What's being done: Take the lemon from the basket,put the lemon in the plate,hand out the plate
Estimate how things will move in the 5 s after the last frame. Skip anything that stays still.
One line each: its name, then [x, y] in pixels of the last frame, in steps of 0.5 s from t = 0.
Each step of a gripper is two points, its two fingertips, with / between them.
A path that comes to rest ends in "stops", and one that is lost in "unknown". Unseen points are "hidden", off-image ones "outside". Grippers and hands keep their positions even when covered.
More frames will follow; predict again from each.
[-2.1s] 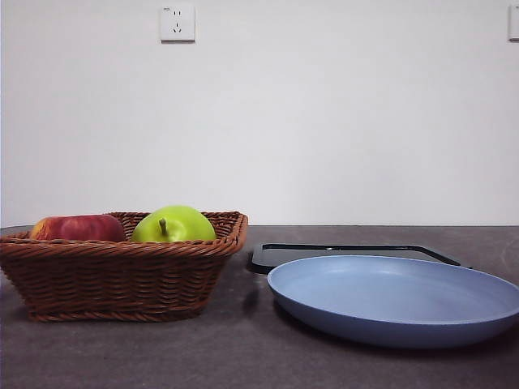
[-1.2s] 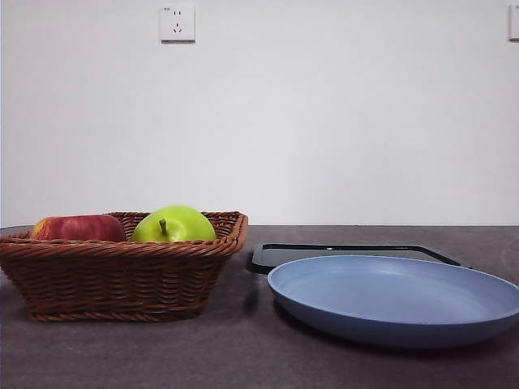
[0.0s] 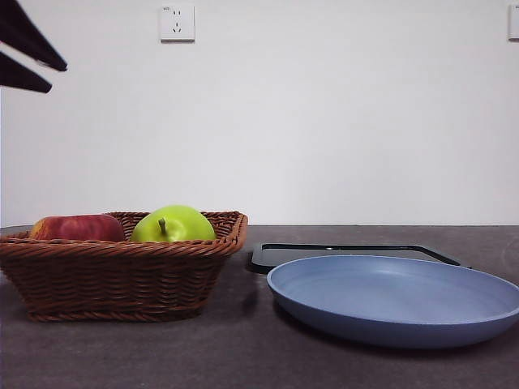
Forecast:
blue plate: [396, 301] [395, 301] [384, 296] [406, 242] [418, 219] [418, 220] [415, 220] [400, 218] [391, 214] [392, 218] [385, 212]
yellow lemon: hidden hidden hidden hidden hidden hidden hidden [241, 91] [362, 143] [377, 186] [384, 180]
left gripper: [50, 89]/[66, 68] [45, 103]/[79, 56] [44, 104]/[80, 58] [74, 115]/[113, 78] [134, 176]/[177, 158] [146, 243]/[185, 227] [151, 223]/[193, 208] [216, 102]/[270, 93] [329, 157]/[400, 150] [341, 200]/[418, 192] [287, 103]/[349, 70]
right gripper: outside [482, 262]/[517, 278] [473, 294]/[483, 310] [499, 226]/[507, 245] [515, 200]/[517, 221] [516, 201]/[517, 221] [512, 203]/[517, 223] [496, 211]/[506, 232] [489, 211]/[498, 232] [494, 215]/[503, 235] [488, 196]/[496, 217]

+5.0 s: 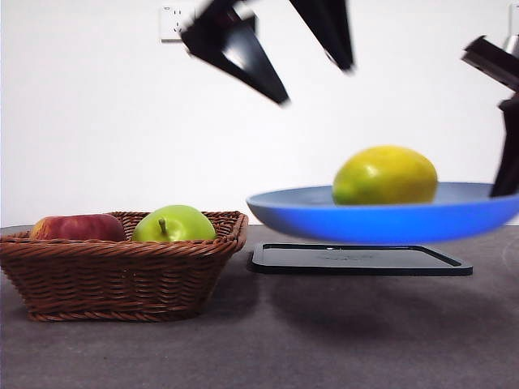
blue plate: [387, 213] [343, 190] [349, 232] [351, 248] stops
yellow lemon: [385, 180] [353, 172] [351, 223] [354, 237] stops
right gripper: [491, 197]/[500, 218] [417, 177]/[421, 195] [412, 227]/[417, 239] [407, 244]/[435, 259] [435, 124]/[447, 130] outside outside [513, 36]/[517, 38] stops

